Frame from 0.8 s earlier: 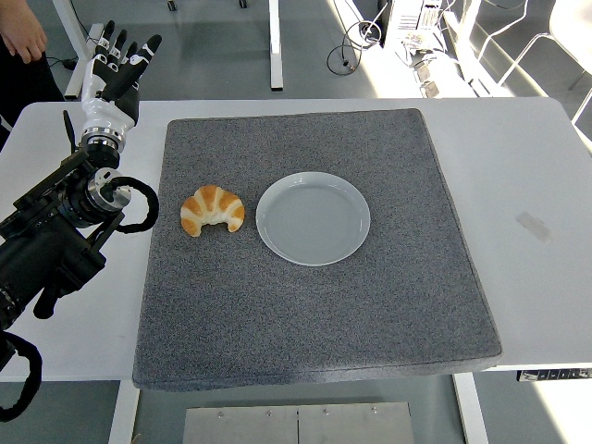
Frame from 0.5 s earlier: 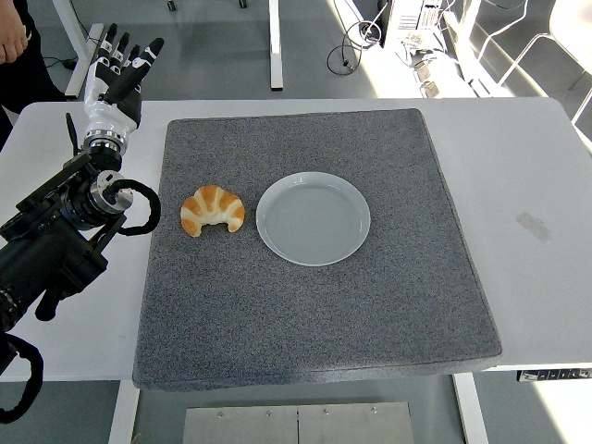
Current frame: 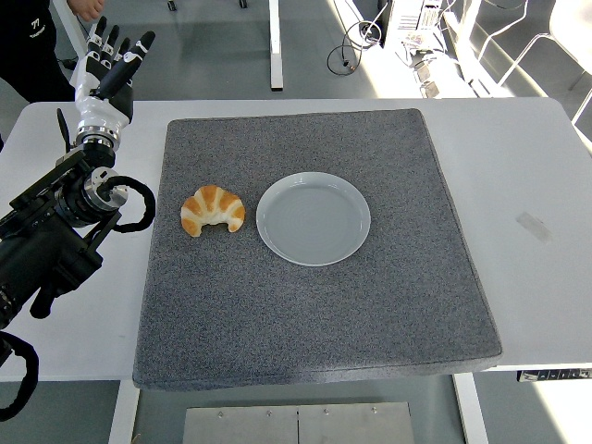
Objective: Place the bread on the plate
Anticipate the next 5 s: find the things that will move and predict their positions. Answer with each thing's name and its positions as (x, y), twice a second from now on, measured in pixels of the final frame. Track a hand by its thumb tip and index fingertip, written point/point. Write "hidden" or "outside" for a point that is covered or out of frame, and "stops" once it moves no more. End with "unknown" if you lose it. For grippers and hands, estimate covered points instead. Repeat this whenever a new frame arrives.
croissant bread: (213, 209) (213, 209) (213, 209) (213, 209) (213, 209) (213, 209) (213, 209) (213, 209) (213, 209) (213, 208) (211, 182)
five-fingered robot hand: (152, 33)/(104, 19) (171, 41)/(139, 13) (198, 63)/(182, 22) (213, 129)/(212, 88) (220, 178)/(230, 138) (216, 198)/(229, 145) (207, 219)/(223, 149) (204, 226)/(221, 163) (214, 223)/(229, 182) (217, 216)/(230, 189) (215, 187)/(226, 162)
human hand: (75, 13)/(87, 19) (52, 21)/(64, 30) (56, 24)/(67, 31) (51, 23)/(62, 30) (39, 24)/(50, 33) (33, 28)/(44, 37) stops

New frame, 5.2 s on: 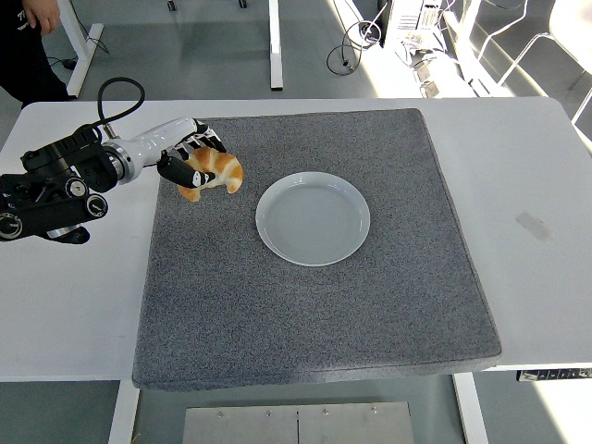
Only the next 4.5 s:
croissant bread: (210, 172) (255, 150) (295, 169) (295, 194) (302, 206) (310, 205) stops
five-fingered robot hand: (214, 176)/(225, 151) (258, 154)/(270, 128) (298, 173)/(311, 148) (299, 198)/(311, 175) (306, 208)/(318, 177) (314, 202)/(327, 146) (301, 140)/(291, 79) (223, 70)/(186, 30) (157, 34)/(113, 12) (134, 36)/(95, 22)

